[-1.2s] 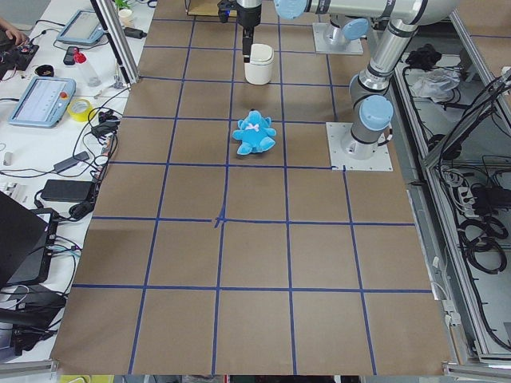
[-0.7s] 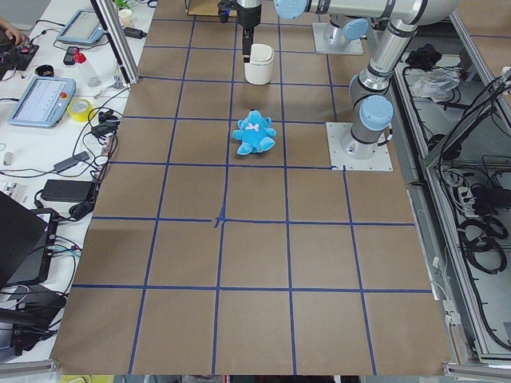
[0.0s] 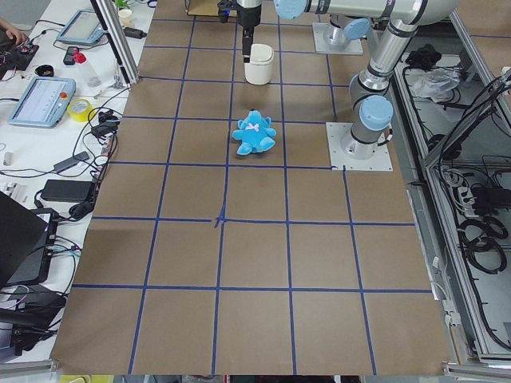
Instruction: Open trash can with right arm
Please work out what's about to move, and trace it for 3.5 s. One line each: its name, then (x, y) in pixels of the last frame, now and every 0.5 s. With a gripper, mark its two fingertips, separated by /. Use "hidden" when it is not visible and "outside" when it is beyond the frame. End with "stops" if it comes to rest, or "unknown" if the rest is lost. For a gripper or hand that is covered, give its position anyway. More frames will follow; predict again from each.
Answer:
right gripper: (251, 41)/(251, 39) (254, 44)/(254, 43) (257, 48)/(257, 46) (260, 51)/(260, 49) (254, 44)/(254, 43) (250, 41)/(250, 39) stops

